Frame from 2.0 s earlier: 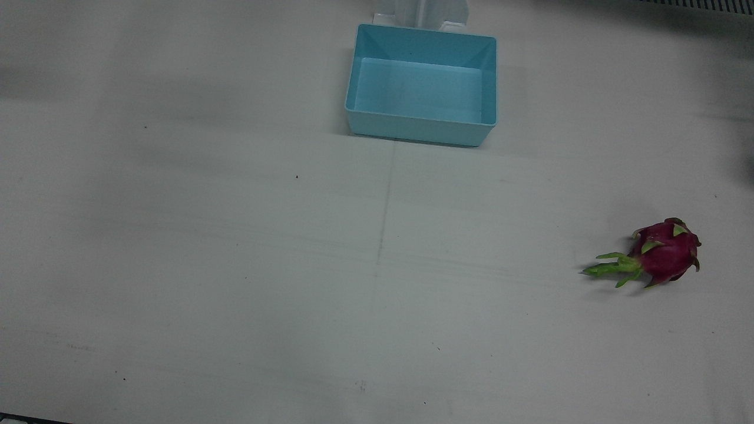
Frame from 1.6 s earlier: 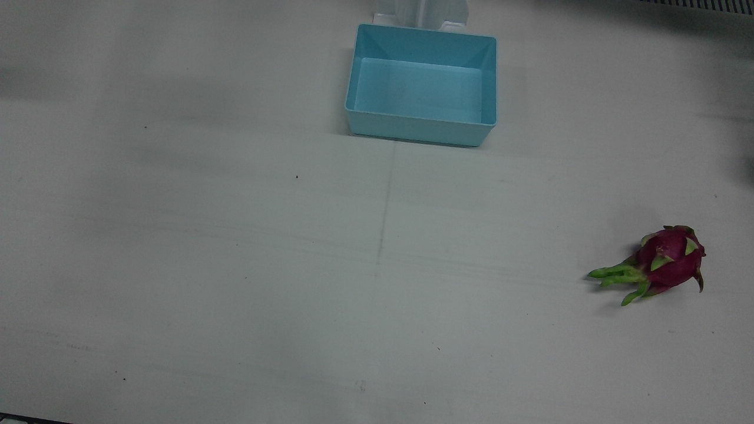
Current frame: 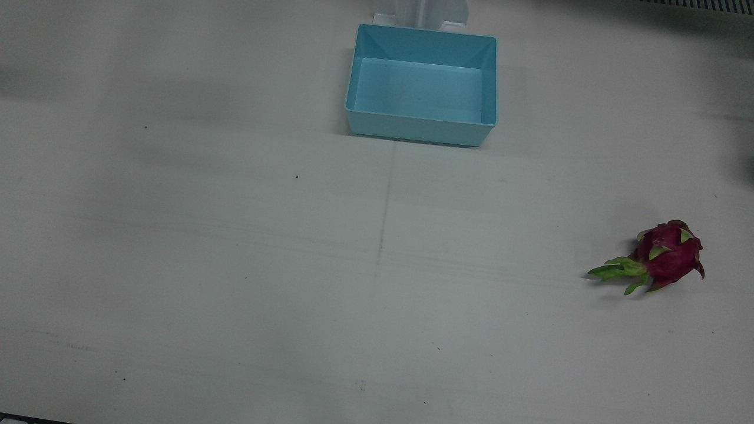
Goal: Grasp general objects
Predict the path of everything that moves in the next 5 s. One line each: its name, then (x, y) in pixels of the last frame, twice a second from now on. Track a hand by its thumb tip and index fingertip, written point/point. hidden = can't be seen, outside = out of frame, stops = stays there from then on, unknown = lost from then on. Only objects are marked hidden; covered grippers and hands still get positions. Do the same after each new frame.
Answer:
white robot hand: outside outside outside outside outside outside outside outside outside (753, 183)/(741, 244) (747, 196)/(736, 267)

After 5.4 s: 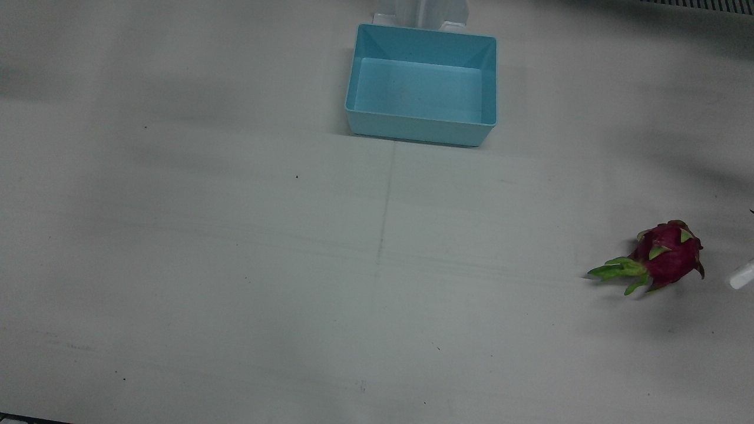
white robot hand: (743, 206)/(733, 284) (743, 214)/(746, 285) (713, 200)/(712, 261) (659, 171)/(642, 219) (671, 179)/(676, 250) (690, 191)/(721, 289) (695, 195)/(740, 308) (680, 194)/(722, 305) (667, 192)/(711, 300) (654, 190)/(699, 296) (654, 190)/(701, 295)

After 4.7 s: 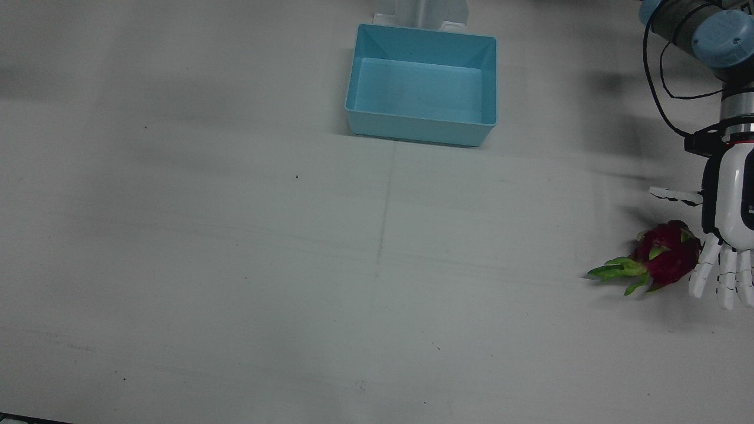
white robot hand: (650, 190)/(695, 294) (656, 191)/(704, 295) (649, 191)/(695, 290) (640, 192)/(683, 284) (630, 193)/(670, 277) (628, 202)/(676, 292) (627, 211)/(683, 308) (625, 218)/(688, 320) (621, 223)/(689, 322) (621, 224)/(669, 296) (630, 219)/(669, 286)

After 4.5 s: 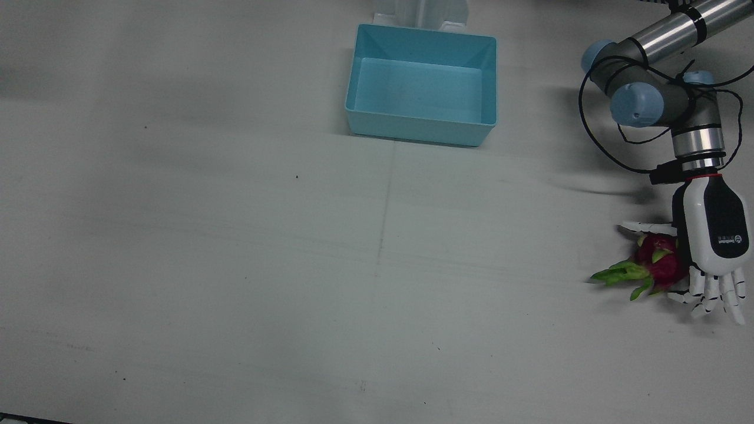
red dragon fruit: (656, 263) (656, 256) (656, 250) (658, 237) (635, 202) (574, 149) (514, 96) (471, 59) (443, 33) (415, 8) (423, 55)
white robot hand: (621, 224)/(668, 294) (631, 218)/(669, 285) (642, 213)/(671, 277) (645, 200)/(677, 261) (618, 160)/(655, 224) (568, 102)/(586, 175) (517, 44)/(516, 127) (479, 14)/(467, 88) (450, 7)/(434, 59) (421, 0)/(402, 29) (424, 0)/(410, 20)

